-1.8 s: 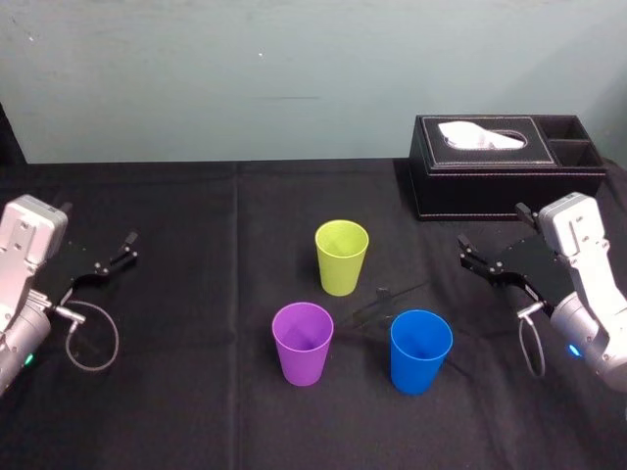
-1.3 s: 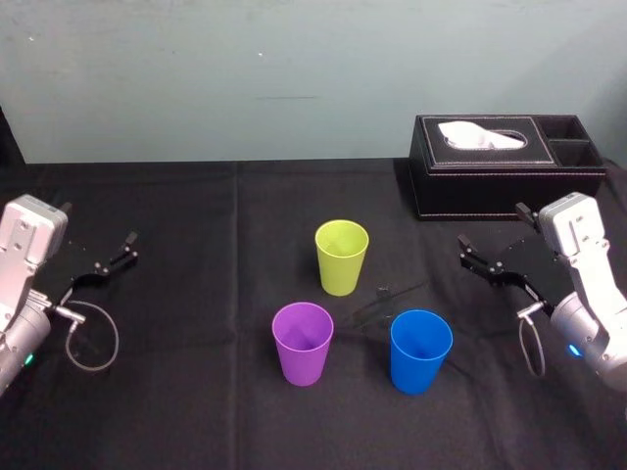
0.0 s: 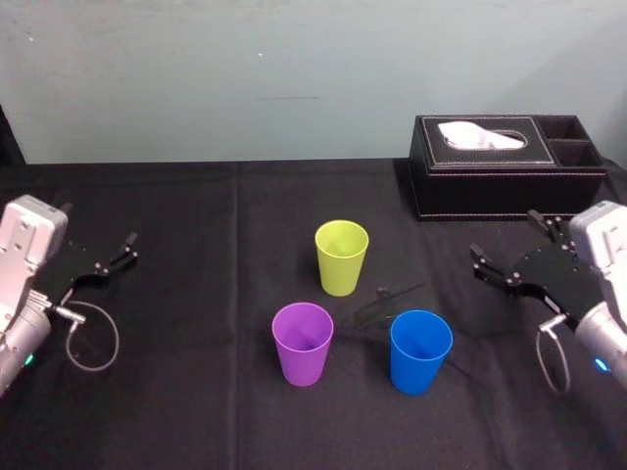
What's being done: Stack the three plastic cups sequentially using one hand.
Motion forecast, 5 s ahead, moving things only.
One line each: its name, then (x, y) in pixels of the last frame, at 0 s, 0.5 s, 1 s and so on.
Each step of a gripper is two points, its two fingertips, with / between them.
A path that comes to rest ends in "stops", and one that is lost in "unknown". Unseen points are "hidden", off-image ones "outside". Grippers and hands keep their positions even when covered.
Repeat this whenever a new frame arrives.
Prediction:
robot's right gripper: (469, 241)/(523, 211) (503, 252)/(558, 221) (498, 311)/(542, 266) (465, 370)/(499, 318) (444, 387)/(477, 335) (429, 392)/(461, 342) (412, 384)/(443, 334) (397, 369)/(429, 321) (389, 362)/(421, 315) (393, 356)/(417, 320) (393, 355)/(417, 320)

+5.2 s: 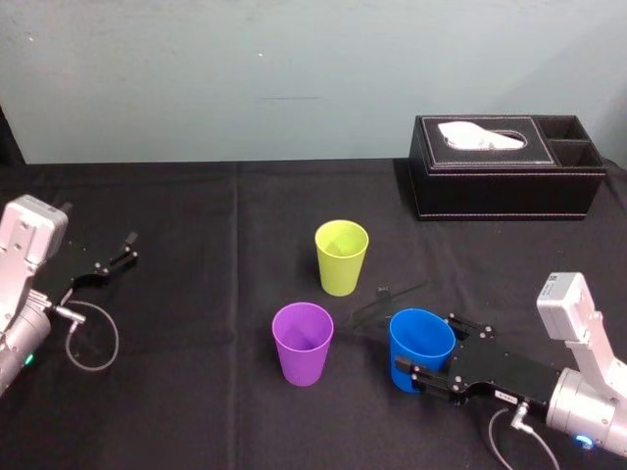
blue plastic cup: (420, 349) (441, 316) (447, 262) (423, 224) (385, 216) (360, 217) (347, 212) (344, 207) (343, 205) (343, 210) (342, 217)
robot's right gripper: (393, 355)/(417, 320) (412, 322)/(440, 289) (422, 270)/(454, 235) (391, 224)/(424, 191) (353, 218)/(384, 185) (330, 223)/(359, 190) (318, 217)/(347, 185) (316, 210)/(345, 180) (317, 206)/(346, 177) (316, 214)/(345, 186) (316, 222)/(344, 193)

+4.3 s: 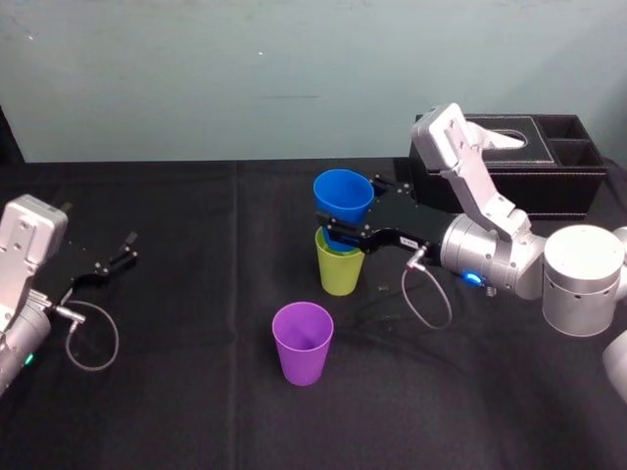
blue plastic cup: (344, 208) (343, 214) (342, 225) (341, 249) stops
robot's right gripper: (316, 210)/(345, 181) (316, 221)/(344, 193) (312, 225)/(348, 189) (312, 226)/(350, 187) (327, 232)/(363, 189) (352, 282)/(375, 230) (355, 329)/(367, 270) (338, 359)/(347, 301) (330, 373)/(338, 315) (321, 381)/(329, 323) (310, 383)/(318, 326)

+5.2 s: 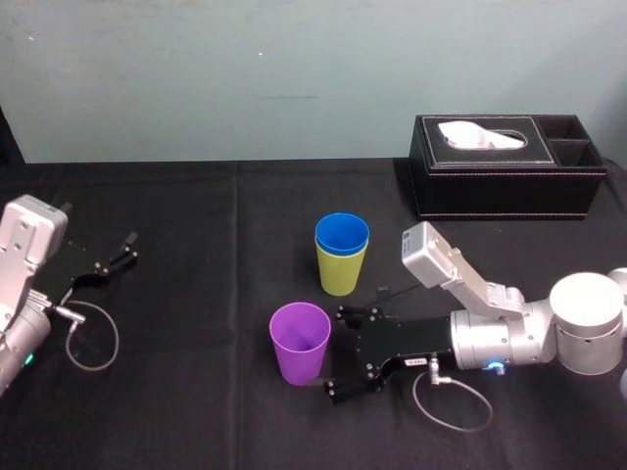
purple plastic cup: (300, 342) (300, 341) (300, 341) (299, 341) (300, 331) (310, 289) (331, 225) (345, 200) (350, 195) (347, 195) (342, 199)
robot's right gripper: (303, 383)/(312, 326) (286, 377)/(297, 322) (275, 370)/(288, 315) (275, 364)/(285, 321) (276, 363)/(285, 322) (284, 305)/(300, 264) (301, 233)/(323, 198) (316, 204)/(340, 175) (322, 199)/(346, 171) (318, 200)/(342, 173) (314, 204)/(337, 177)

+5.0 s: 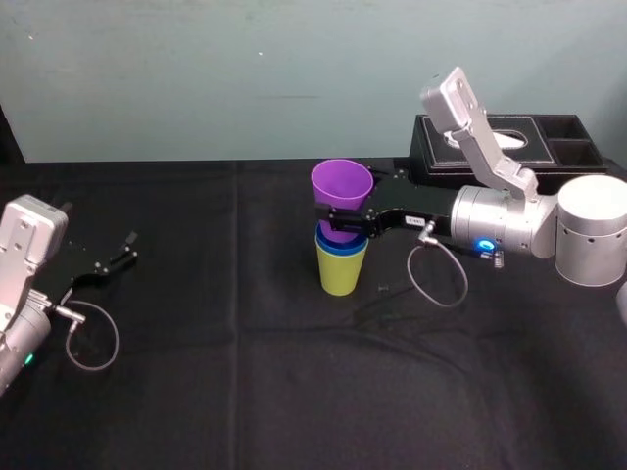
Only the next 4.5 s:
purple plastic cup: (342, 199) (343, 202) (344, 206) (344, 212) (342, 236) (342, 243) stops
robot's right gripper: (314, 204)/(337, 177) (315, 206)/(338, 178) (317, 210)/(340, 184) (316, 218)/(339, 192) (314, 221)/(342, 190) (313, 223)/(344, 188) (328, 210)/(362, 174) (385, 200)/(424, 166) (421, 221)/(460, 190) (425, 228)/(464, 198)

